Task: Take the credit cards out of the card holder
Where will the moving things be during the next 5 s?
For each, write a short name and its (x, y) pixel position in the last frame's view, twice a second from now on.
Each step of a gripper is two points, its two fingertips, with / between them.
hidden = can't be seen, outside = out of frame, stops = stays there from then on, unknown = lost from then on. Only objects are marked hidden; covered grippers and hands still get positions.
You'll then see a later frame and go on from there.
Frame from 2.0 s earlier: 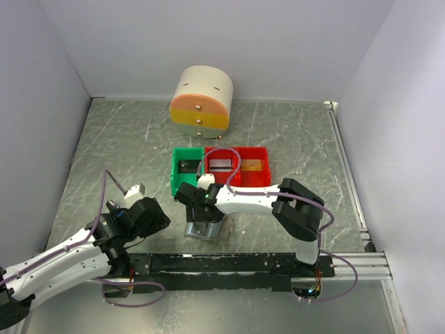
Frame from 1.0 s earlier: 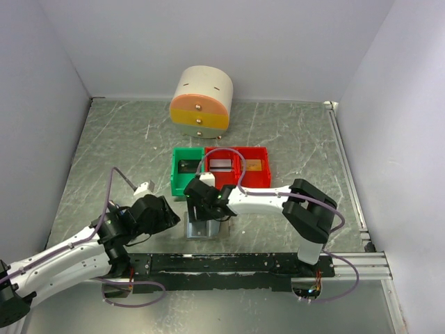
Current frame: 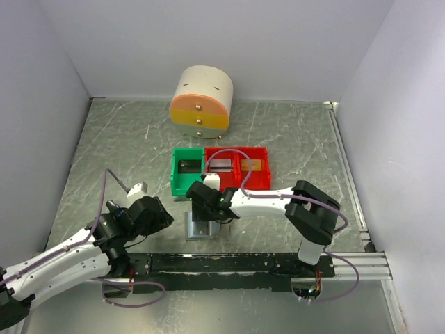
black credit card: (201, 226) (202, 225) (202, 225) (203, 224) hidden hidden hidden (209, 219) (211, 220) stops
robot's left gripper: (160, 224)/(173, 218) (179, 223)/(191, 220) (192, 228)/(201, 227) (198, 228)/(198, 228) (194, 222)/(198, 222) (200, 222)/(211, 223) (211, 225)/(222, 225) (190, 214)/(203, 213) (183, 214)/(198, 212) (198, 221)/(211, 222) (202, 220)/(214, 221)
robot's right gripper: (195, 217)/(209, 216) (195, 216)/(208, 217) (194, 216)/(206, 217) (195, 216)/(208, 217) (208, 208)/(223, 211) (224, 211)/(239, 216) (228, 209)/(240, 214) (219, 209)/(223, 210) (207, 212)/(209, 213) (213, 219)/(216, 219) (214, 219)/(217, 221)

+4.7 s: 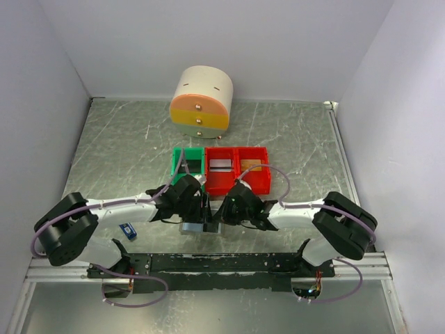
black credit card: (213, 221) (213, 221) (213, 221) (213, 221) (211, 219) (210, 219) (208, 219) (206, 219) stops
robot's left gripper: (202, 221)/(213, 222) (203, 221)/(214, 221) (204, 222)/(212, 222) (203, 223)/(209, 222) (202, 223)/(209, 222) (202, 223)/(208, 222) (199, 221)/(207, 220) (196, 219)/(205, 217) (199, 221)/(206, 219) (198, 223)/(201, 221) (199, 220)/(199, 220)

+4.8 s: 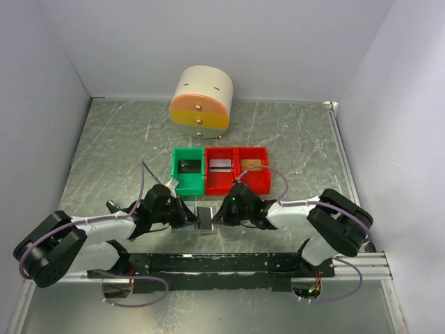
black credit card: (204, 219) (201, 219) (201, 220) (199, 220) (198, 220) (196, 220) (197, 220) (198, 220) (197, 220) (195, 219) (192, 219)
robot's left gripper: (199, 220)/(199, 220) (196, 221)/(196, 221) (195, 223)/(196, 223) (194, 224)/(197, 222) (194, 222)/(195, 221) (191, 222)/(191, 222) (192, 223)/(192, 222) (192, 223)/(194, 222) (195, 223)/(198, 221) (191, 222)/(191, 222) (189, 222)/(189, 222)
robot's right gripper: (213, 222)/(214, 222) (212, 221)/(214, 222) (210, 220)/(212, 220) (205, 220)/(207, 220) (205, 220)/(208, 221) (205, 220)/(208, 220) (204, 211)/(207, 212) (202, 217)/(206, 217) (203, 217)/(206, 218) (204, 217)/(207, 217) (200, 209)/(203, 209)

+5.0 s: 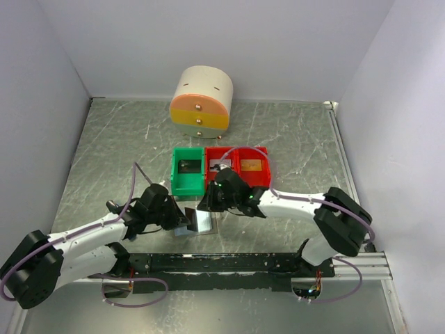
black credit card: (191, 219) (190, 219) (188, 218) (181, 215) (176, 212) (175, 210) (182, 205) (191, 201) (199, 200) (203, 201) (204, 201)
robot's left gripper: (189, 222)/(189, 222) (188, 221)/(189, 221) (189, 222)/(189, 222) (182, 218)/(182, 218) (176, 217)/(176, 217) (176, 213)/(176, 213) (182, 206)/(182, 206) (191, 202)/(191, 202) (200, 205)/(200, 205) (204, 205)/(204, 205) (203, 206)/(203, 206)
robot's right gripper: (198, 208)/(201, 209) (195, 218)/(198, 218) (195, 218)/(198, 218) (198, 216)/(201, 216) (193, 218)/(196, 218) (200, 210)/(211, 210) (218, 198)/(236, 199) (228, 200)/(239, 204) (217, 200)/(221, 200) (212, 201)/(214, 201) (210, 201)/(211, 201)

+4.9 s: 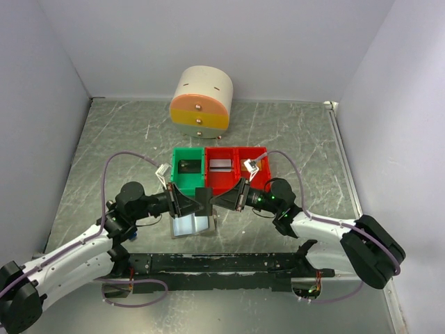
black credit card: (204, 201) (204, 201) (205, 202) (205, 203) (205, 205) (206, 205) (208, 204) (208, 204) (209, 201) (218, 186) (210, 195)
robot's left gripper: (204, 206)/(204, 206) (203, 208)/(204, 208) (200, 211)/(202, 212) (200, 210)/(203, 211) (201, 207)/(201, 207) (203, 207)/(203, 207) (204, 207)/(204, 207) (205, 206)/(205, 206) (200, 206)/(205, 208) (167, 194)/(186, 191) (136, 186)/(158, 178)
robot's right gripper: (210, 201)/(211, 200) (209, 200)/(209, 200) (210, 199)/(210, 199) (210, 202)/(210, 201) (210, 203)/(210, 203) (209, 202)/(211, 202) (210, 204)/(210, 203) (211, 203)/(211, 203) (211, 203)/(211, 203) (220, 187)/(221, 187) (212, 196)/(212, 196)

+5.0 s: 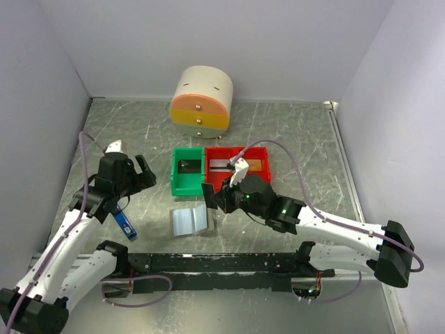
black credit card: (209, 196) (193, 174) hidden hidden hidden hidden hidden hidden (191, 167) stops
robot's left gripper: (133, 184)/(155, 176) (117, 173)/(141, 167) (110, 175)/(135, 167) (106, 176)/(130, 167) stops
robot's right gripper: (211, 197)/(212, 196) (201, 183)/(201, 182) (187, 169)/(187, 168) (190, 165)/(191, 164) (191, 163)/(191, 162) (192, 167)/(193, 163) (194, 168)/(195, 162) (195, 170)/(197, 160) (187, 159)/(193, 150) (189, 185)/(200, 180) (179, 212)/(194, 206)

